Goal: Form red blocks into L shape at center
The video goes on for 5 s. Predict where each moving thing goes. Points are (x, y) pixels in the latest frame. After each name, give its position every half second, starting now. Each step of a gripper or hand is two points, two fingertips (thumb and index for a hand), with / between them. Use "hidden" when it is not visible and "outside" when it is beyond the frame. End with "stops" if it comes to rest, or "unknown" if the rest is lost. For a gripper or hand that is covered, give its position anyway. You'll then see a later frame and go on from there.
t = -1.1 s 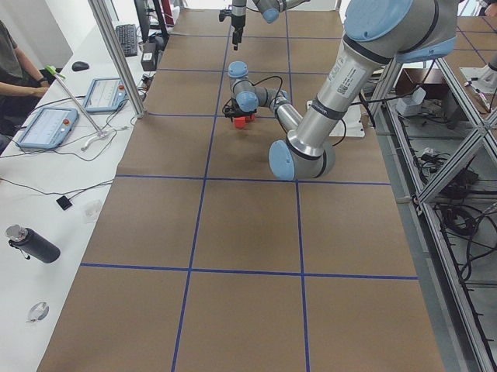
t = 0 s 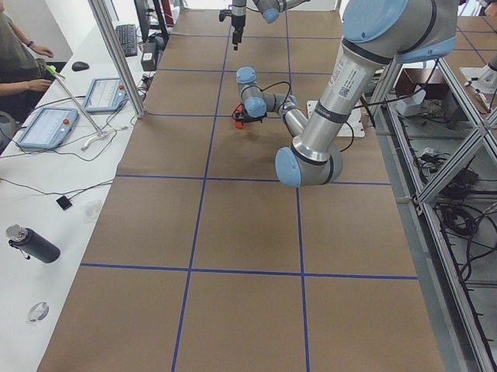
human hand on the left: (48, 81)/(52, 84) (29, 88)/(31, 92) (17, 92)/(18, 97) (23, 90)/(21, 96) (28, 88)/(25, 95) (38, 83)/(37, 89) (48, 78)/(49, 83) (52, 76)/(54, 80) stops
human hand on the right: (47, 54)/(54, 56) outside outside outside (42, 53)/(48, 54) (45, 61)/(51, 63) (48, 70)/(53, 72) outside outside outside outside
robot's left gripper: (260, 122)/(243, 125) (260, 121)/(243, 124) (260, 121)/(243, 123) (260, 121)/(243, 123) (260, 124)/(243, 124) (262, 142)/(246, 134) (251, 175)/(241, 159) (232, 219)/(229, 197) (226, 250)/(227, 225) (222, 263)/(222, 235) (216, 251)/(215, 223)
robot's right gripper: (236, 51)/(239, 44) (236, 52)/(239, 45) (236, 52)/(239, 45) (236, 52)/(239, 45) (236, 52)/(239, 45) (234, 47)/(237, 40) (233, 38)/(235, 31) (232, 25)/(233, 19) (236, 18)/(236, 12) stops

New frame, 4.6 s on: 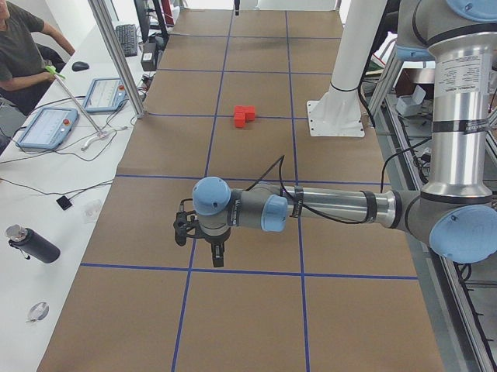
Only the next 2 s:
robot's left gripper: (220, 261)/(219, 233) (217, 249)/(216, 221) (217, 245)/(216, 217) (217, 240)/(217, 212) (219, 238)/(219, 211)

